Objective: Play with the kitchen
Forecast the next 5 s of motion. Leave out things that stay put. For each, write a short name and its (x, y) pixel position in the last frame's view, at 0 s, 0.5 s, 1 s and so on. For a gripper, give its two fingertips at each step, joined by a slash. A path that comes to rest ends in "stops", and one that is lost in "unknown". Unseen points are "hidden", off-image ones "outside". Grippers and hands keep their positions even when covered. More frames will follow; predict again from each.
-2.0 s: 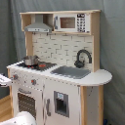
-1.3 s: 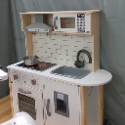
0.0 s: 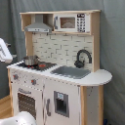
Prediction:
white robot gripper: (16, 56)/(10, 45) (17, 55)/(13, 44) (17, 54)/(14, 42) (17, 53)/(16, 42) (17, 53)/(17, 41) (19, 54)/(19, 44) (20, 57)/(22, 47) (20, 58)/(22, 48) (21, 58)/(23, 48) (21, 57)/(24, 48) (22, 57)/(24, 49)

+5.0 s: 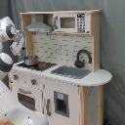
small steel pot: (31, 60) (31, 60) (31, 60) (31, 60) (31, 60) (31, 60) (31, 60) (31, 59) (29, 57) (27, 55) (28, 54)
white robot gripper: (22, 57)/(24, 49) (23, 59)/(26, 51) (25, 60)/(27, 54) (26, 61)/(28, 56) (28, 62)/(29, 57) (29, 62)/(30, 58) (29, 62)/(29, 60) (29, 60)/(29, 58) (28, 57)/(28, 56) (25, 55)/(26, 54) (26, 54)/(27, 53)

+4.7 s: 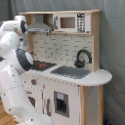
small steel pot: (26, 55) (29, 54) (31, 53) (34, 53) (36, 55) (37, 56) (38, 58) (39, 60) hidden hidden hidden
white robot gripper: (25, 54)/(26, 53) (27, 53)/(28, 52) (29, 53)/(30, 52) (31, 53)/(33, 52) (33, 54)/(35, 54) (34, 56)/(35, 55) (35, 58)/(36, 57) (36, 60)/(37, 59) (36, 61)/(38, 61) (36, 62)/(38, 62) (37, 63)/(38, 62)

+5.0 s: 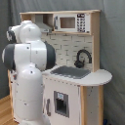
white robot gripper: (37, 63)/(38, 62) (37, 63)/(39, 62) (39, 63)/(41, 63) (43, 63)/(44, 63) (49, 64)/(51, 64) (55, 65)/(57, 64) (61, 65)/(62, 65) (65, 66)/(67, 65) (67, 67)/(68, 66) (68, 68)/(69, 67) (68, 70)/(70, 70)

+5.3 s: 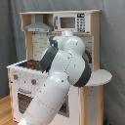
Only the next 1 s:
white robot gripper: (69, 71)/(71, 71) (68, 72)/(71, 71) (66, 72)/(74, 71)

